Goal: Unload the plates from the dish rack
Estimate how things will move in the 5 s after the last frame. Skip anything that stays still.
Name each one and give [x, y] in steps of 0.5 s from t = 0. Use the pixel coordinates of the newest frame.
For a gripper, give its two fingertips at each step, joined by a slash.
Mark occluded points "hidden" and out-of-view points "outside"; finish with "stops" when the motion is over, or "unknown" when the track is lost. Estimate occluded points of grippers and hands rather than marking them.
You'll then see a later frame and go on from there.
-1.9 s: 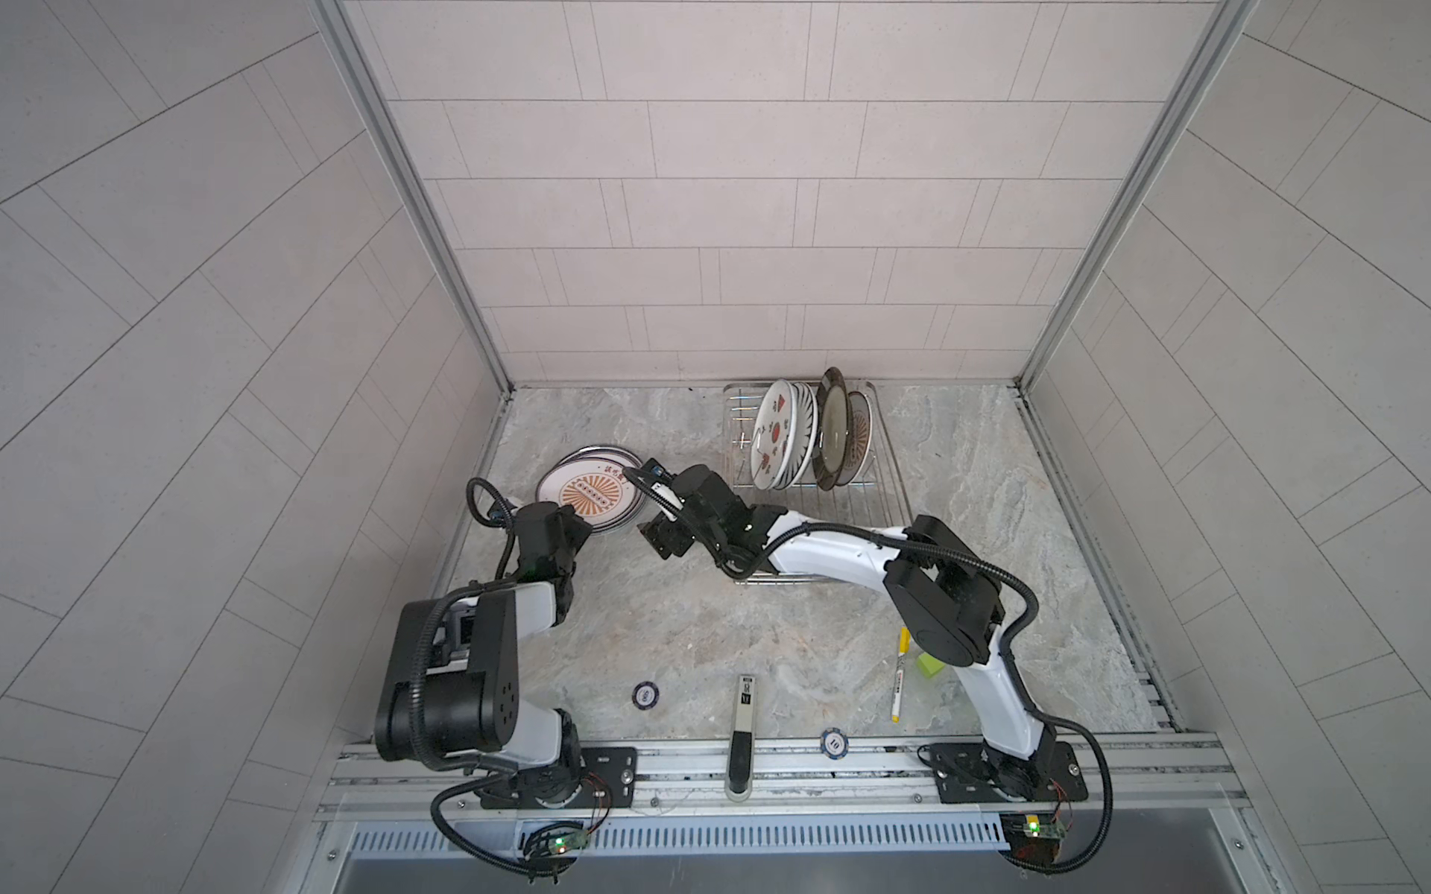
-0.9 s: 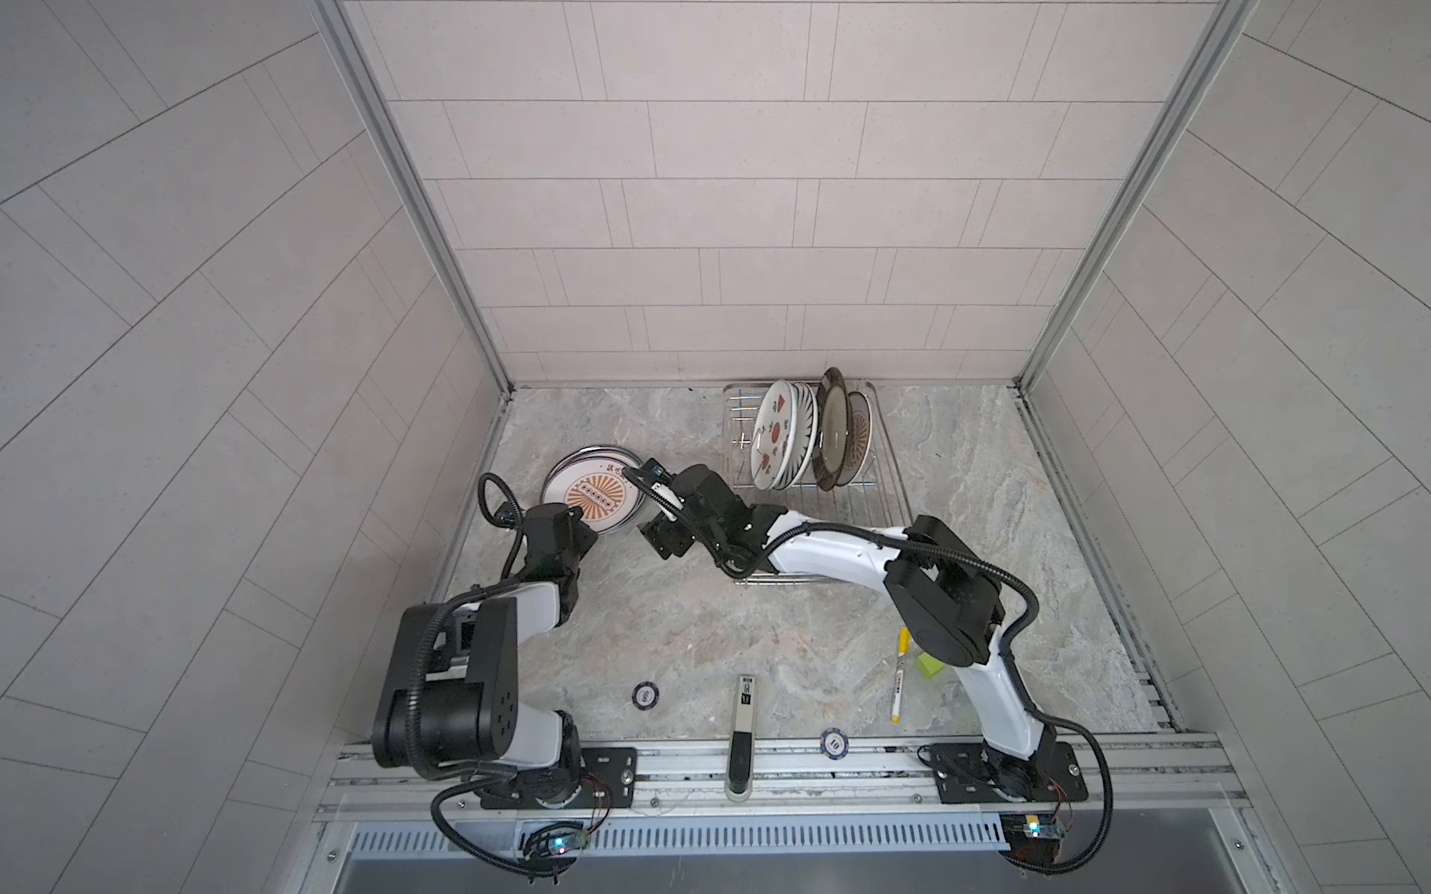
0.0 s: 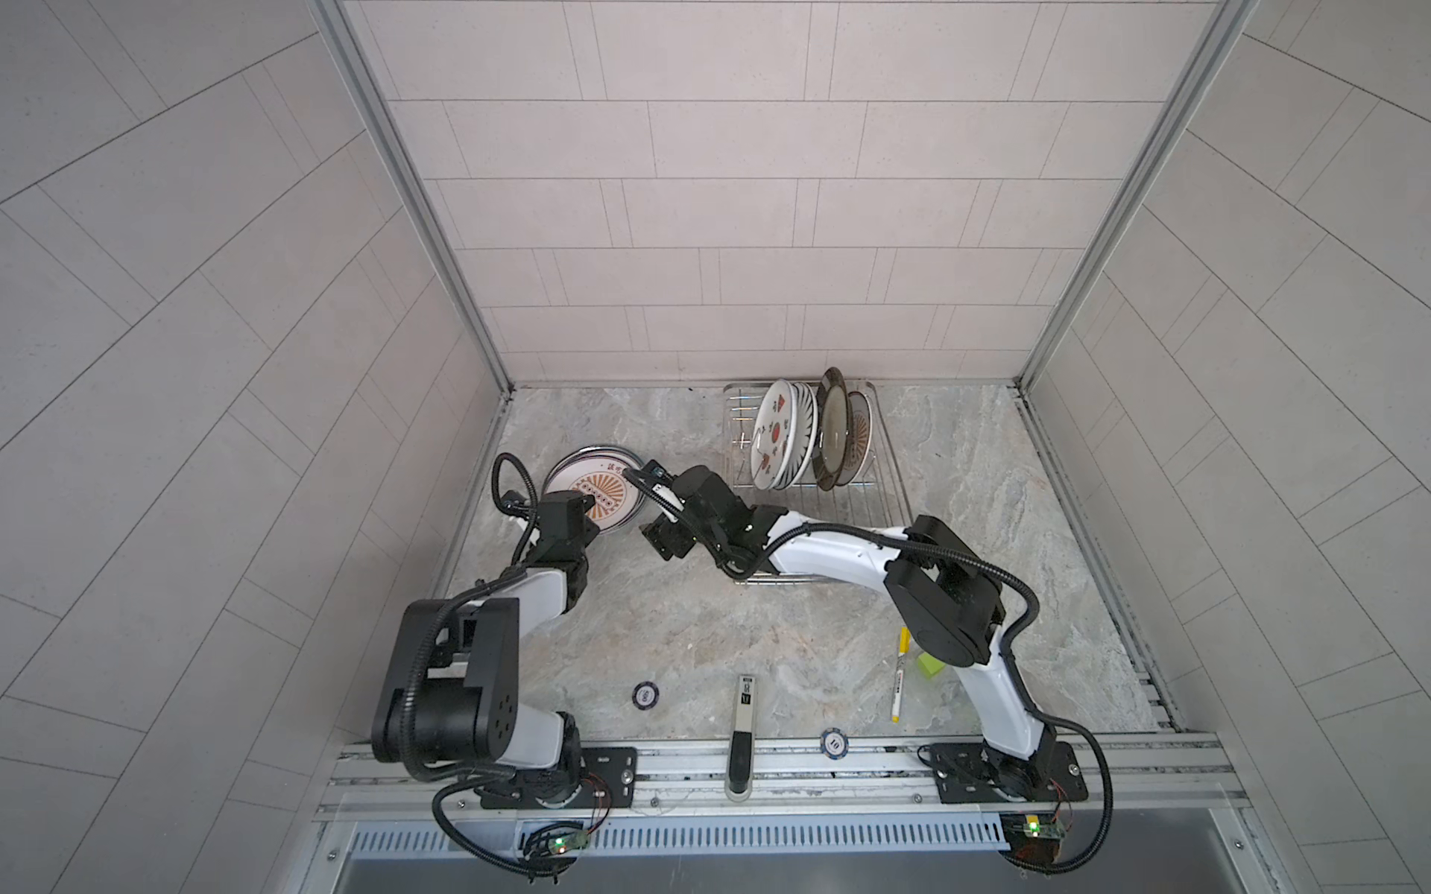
left gripper: [593, 498]/[595, 516] [597, 492]/[601, 521] [589, 492]/[595, 512] [618, 499]/[646, 506] [651, 507]/[700, 501] [730, 502]/[778, 511] [754, 491]/[801, 503] [748, 490]/[795, 501] [738, 495]/[785, 504] stops
right gripper: [642, 530]/[666, 559] [648, 534]/[673, 563] [644, 532]/[671, 563] [707, 514]/[731, 554] [774, 494]/[796, 543] [855, 448]/[861, 485] [862, 423]/[863, 456] [850, 415]/[855, 441] [842, 414]/[852, 431] [843, 421]/[852, 427] [852, 422]/[859, 427]

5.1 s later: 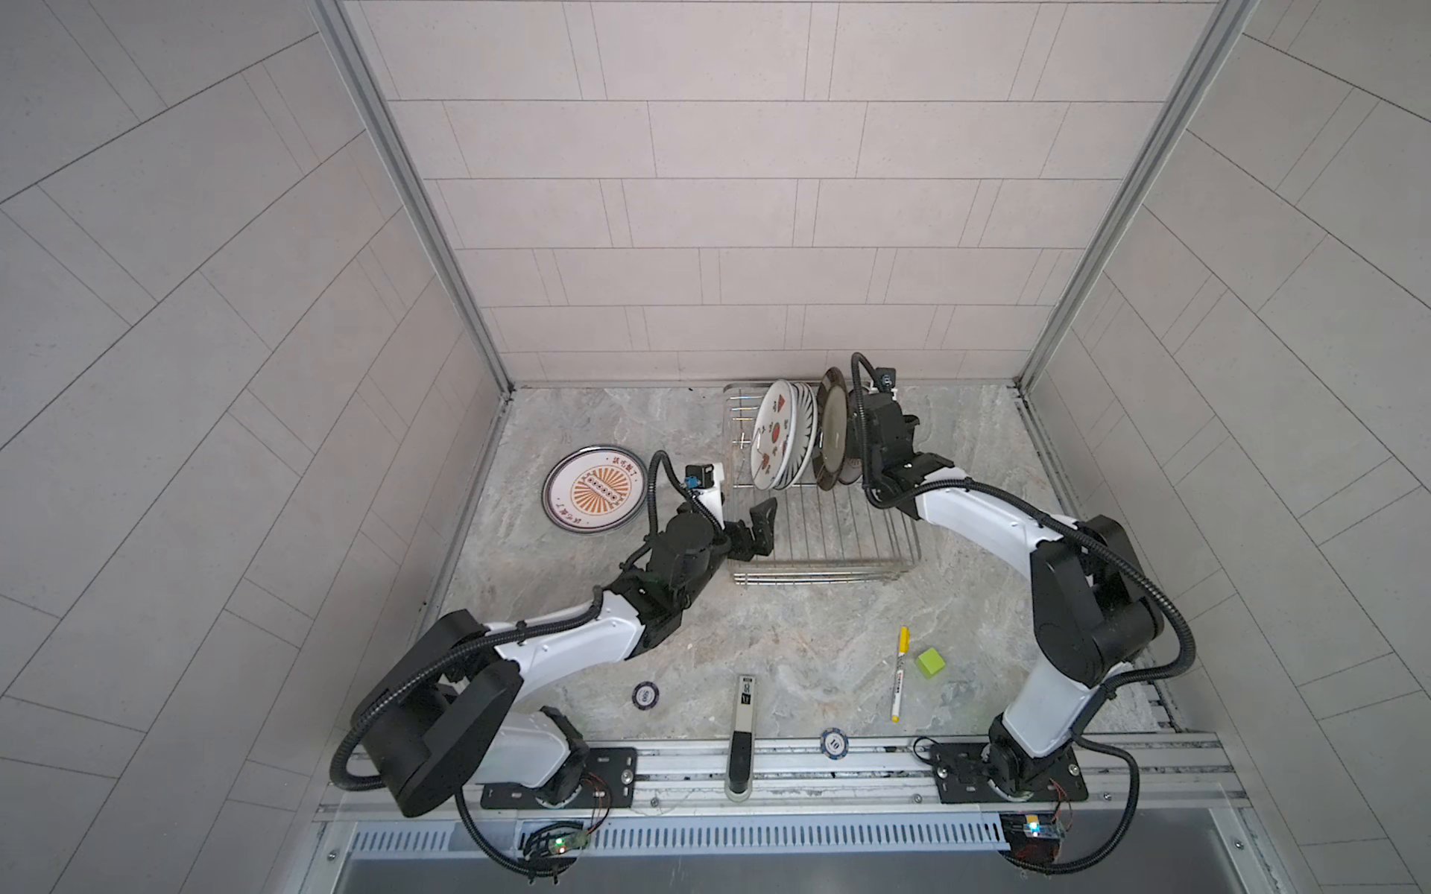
white plate with orange sunburst: [854, 436] [879, 443] [903, 450] [910, 473] [871, 494] [825, 504] [805, 508] [783, 509] [769, 507] [767, 507] [748, 505]
left gripper: [729, 492]/[776, 501] [729, 494]/[777, 503] [729, 496]/[778, 505] [711, 496]/[762, 503] [705, 500]/[756, 514] [729, 515]/[774, 534] [717, 508]/[755, 516] [735, 511]/[749, 516] [737, 509]/[741, 513] [732, 507]/[736, 512] [714, 508]/[718, 513]
right gripper: [854, 422]/[861, 427] [876, 440]/[883, 444] [899, 457]/[906, 461] [936, 469]/[940, 477] [910, 484]/[912, 491] [864, 489]/[866, 496] [843, 489]/[845, 496] [819, 488]/[819, 494] [805, 481]/[805, 488] [794, 485]/[799, 492] [779, 497]/[794, 496]

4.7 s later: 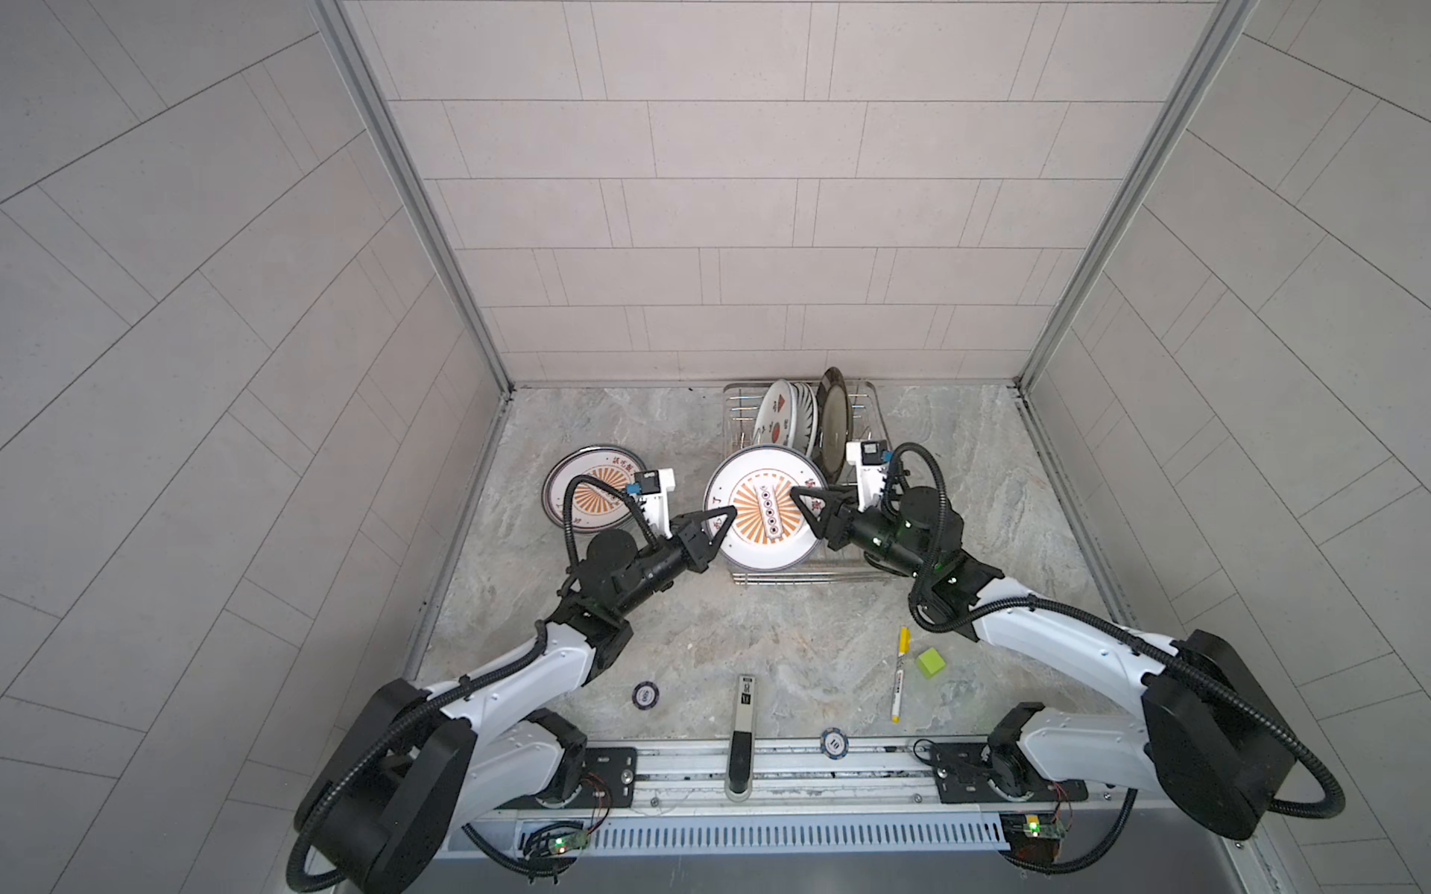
white plate with orange sunburst: [767, 507] [736, 503] [704, 498] [673, 494] [622, 496] [599, 496] [592, 492] stops
left gripper: [731, 507]/[736, 512] [702, 508]/[707, 513] [673, 509]/[677, 515] [644, 510]/[648, 516] [601, 516]/[608, 523] [579, 519]/[586, 525] [575, 513]/[582, 521] [582, 505]/[587, 515] [582, 503]/[586, 514] stops
right gripper: [789, 489]/[796, 496] [773, 502]/[792, 495] [757, 515]/[789, 495] [740, 527]/[785, 494] [673, 514]/[720, 505] [633, 512]/[664, 543] [618, 510]/[647, 539] stops

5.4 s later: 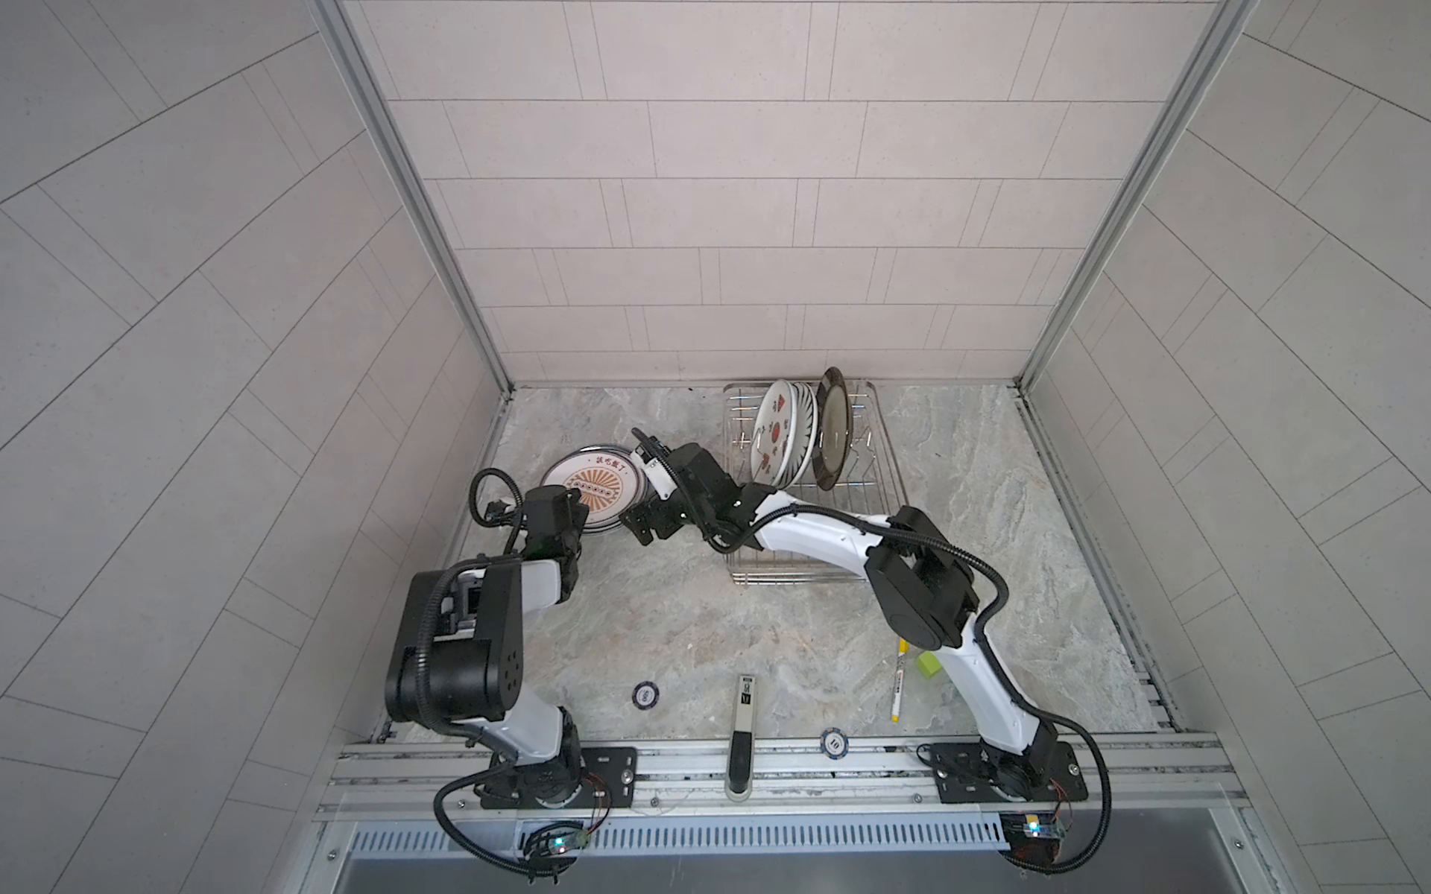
left gripper: [577, 489]/[581, 503] [577, 492]/[581, 505] [577, 494]/[581, 510] [569, 495]/[581, 516] [559, 494]/[584, 514] [597, 499]/[626, 482] [667, 504]/[716, 505] [697, 497]/[746, 503] [714, 498]/[762, 504] [727, 498]/[774, 505] [727, 497]/[774, 503]
right gripper: [619, 516]/[646, 543] [619, 516]/[646, 543] [619, 516]/[646, 543] [624, 519]/[651, 547] [638, 522]/[667, 555] [711, 509]/[737, 556] [807, 472]/[817, 518] [843, 441]/[847, 475] [832, 416]/[846, 437] [822, 399]/[844, 409] [820, 404]/[838, 410]

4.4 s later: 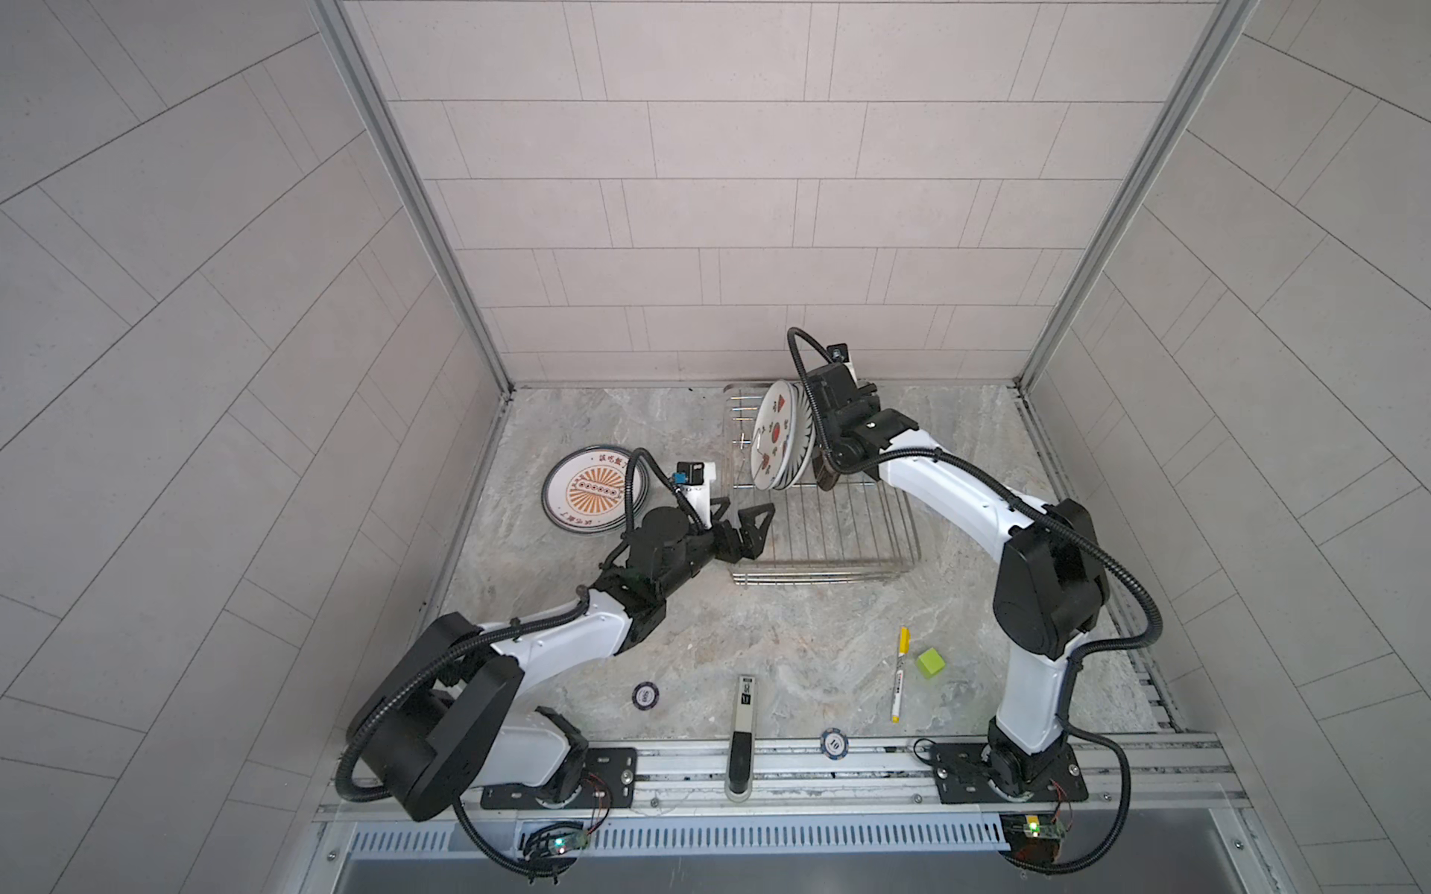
cream plate with dark striped rim: [832, 429] [830, 429] [828, 429] [828, 430] [831, 432] [836, 436] [840, 430] [868, 438] [897, 459] [893, 491] [817, 516]
left gripper: [727, 498]/[774, 505] [727, 497]/[774, 503] [727, 497]/[774, 501] [726, 496]/[773, 500] [723, 494]/[770, 499] [718, 496]/[765, 501] [718, 496]/[765, 501] [718, 495]/[765, 499] [719, 493]/[765, 501] [715, 496]/[760, 510] [708, 514]/[751, 527]
right gripper: [823, 398]/[845, 409] [821, 402]/[840, 410] [819, 407]/[834, 411] [820, 411]/[832, 413] [825, 417]/[834, 419] [832, 420]/[841, 422] [834, 415]/[843, 417] [862, 424]/[871, 426] [913, 446]/[920, 451] [935, 478]/[938, 486] [864, 498]/[866, 506]

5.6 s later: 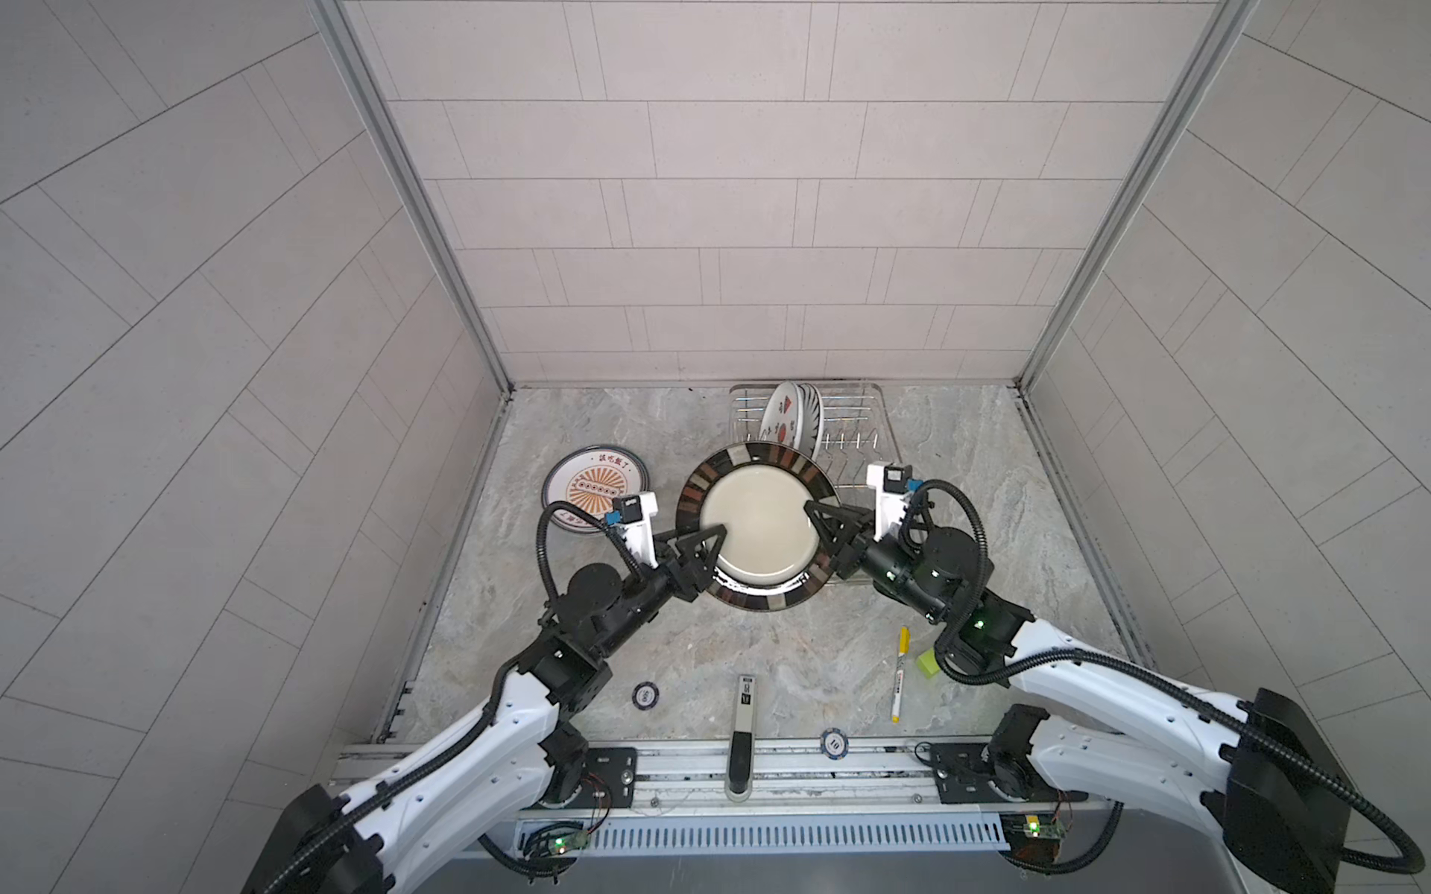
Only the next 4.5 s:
cream plate with dark striped rim: [758, 525] [739, 507] [736, 506] [731, 519] [700, 523] [657, 512] [637, 532] [644, 561] [660, 579] [664, 590]
left gripper: [722, 525]/[724, 534] [692, 516]/[696, 525] [688, 518]/[691, 527] [684, 527]/[686, 534] [655, 532]/[660, 541] [615, 530]/[619, 539] [598, 552]/[603, 561] [604, 579]/[608, 588] [617, 588]/[619, 599] [624, 599]/[624, 610]
right gripper: [805, 503]/[807, 510] [786, 481]/[789, 489] [777, 480]/[779, 489] [762, 496]/[765, 503] [749, 496]/[767, 505] [731, 507]/[776, 487] [705, 504]/[750, 487] [691, 514]/[724, 550] [682, 521]/[713, 559] [682, 532]/[713, 563]

